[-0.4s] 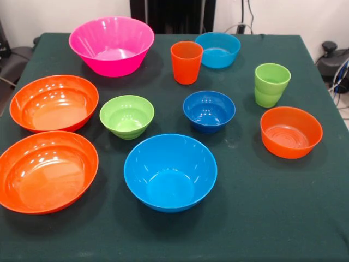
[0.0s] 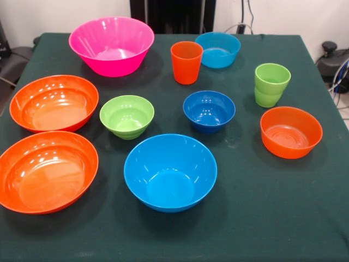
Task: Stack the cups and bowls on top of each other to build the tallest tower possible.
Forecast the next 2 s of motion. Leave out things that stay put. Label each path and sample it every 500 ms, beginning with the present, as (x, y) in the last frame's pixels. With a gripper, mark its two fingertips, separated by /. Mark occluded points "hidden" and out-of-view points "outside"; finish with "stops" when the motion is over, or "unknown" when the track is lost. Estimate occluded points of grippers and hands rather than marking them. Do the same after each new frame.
gripper: outside outside (262, 14)/(242, 13) (256, 31)/(238, 31) (244, 45)/(228, 44)

